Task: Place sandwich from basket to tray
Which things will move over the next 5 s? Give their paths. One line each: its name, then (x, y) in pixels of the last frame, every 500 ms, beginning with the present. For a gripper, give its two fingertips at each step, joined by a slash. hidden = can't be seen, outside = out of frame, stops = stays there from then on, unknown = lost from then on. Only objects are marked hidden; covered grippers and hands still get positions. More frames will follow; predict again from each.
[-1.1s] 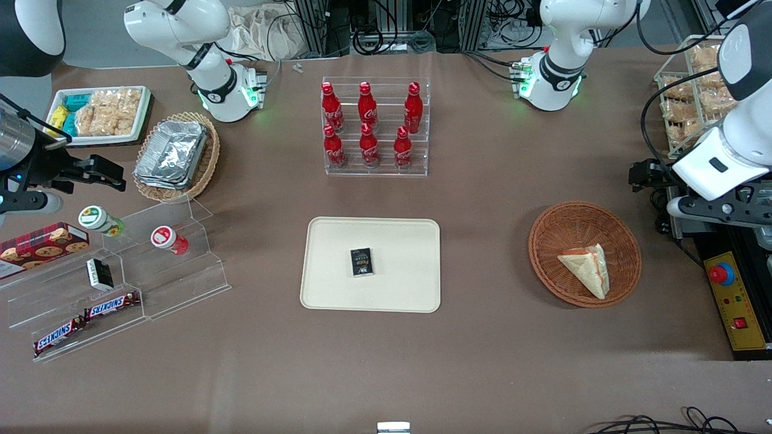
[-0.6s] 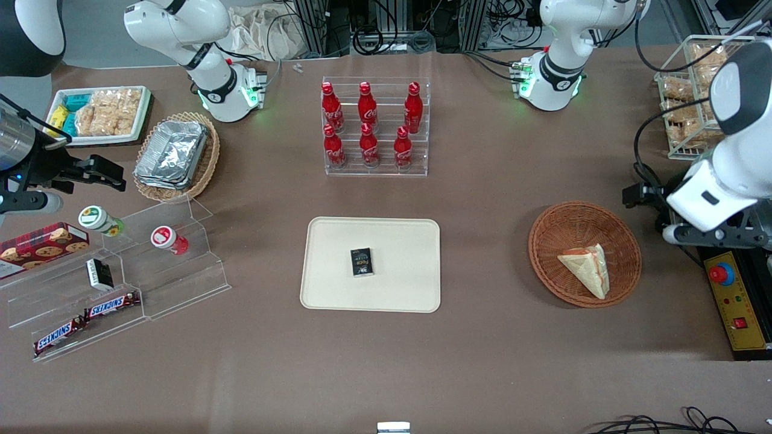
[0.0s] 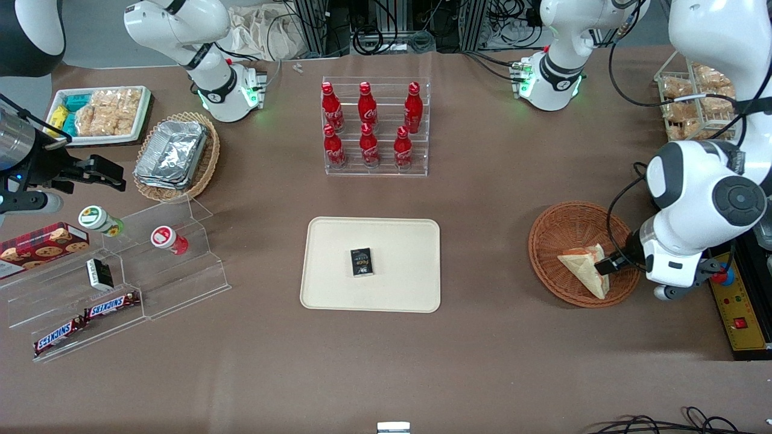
wrapped triangular sandwich: (587, 268) (587, 268) (587, 269) (587, 270) (596, 264) (559, 261) (481, 265) (429, 267) (420, 269) stops
gripper: (604, 273)/(633, 254) (593, 273)/(618, 253) (582, 271)/(607, 252) (589, 275)/(598, 267) (600, 276)/(605, 272) (594, 244)/(601, 243) (483, 241)/(490, 242) (425, 254)/(431, 254) (415, 251)/(420, 251) (421, 268)/(431, 269) (410, 271)/(442, 274)

